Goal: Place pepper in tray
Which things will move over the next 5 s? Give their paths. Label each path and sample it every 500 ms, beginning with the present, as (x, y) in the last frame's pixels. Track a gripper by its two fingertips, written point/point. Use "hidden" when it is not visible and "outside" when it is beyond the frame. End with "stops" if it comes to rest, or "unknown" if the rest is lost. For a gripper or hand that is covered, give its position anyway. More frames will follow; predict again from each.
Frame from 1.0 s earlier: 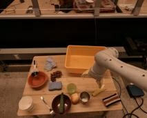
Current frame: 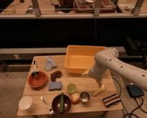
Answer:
robot's right gripper: (98, 85)/(82, 76) (98, 85)/(82, 76) (98, 85)/(82, 76) (98, 85)/(82, 76) (96, 87)/(82, 74) (95, 87)/(82, 74) (92, 89)/(79, 74) (90, 90)/(79, 75) (78, 93)/(73, 76) (72, 97)/(68, 80) (68, 99)/(63, 82)

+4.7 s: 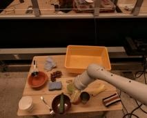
long green pepper: (62, 103) (62, 103) (62, 103) (63, 104) (68, 102) (77, 93) (84, 79) (90, 64) (91, 60) (90, 60) (89, 62)
robot's right gripper: (71, 99)/(66, 82) (67, 99)/(62, 82) (63, 98)/(60, 87) (61, 96)/(60, 91) (63, 91)/(63, 90) (74, 82)/(74, 81) (84, 67)/(84, 66) (87, 55)/(87, 54) (92, 49)/(92, 48) (88, 53)/(91, 47) (87, 56)/(91, 47)

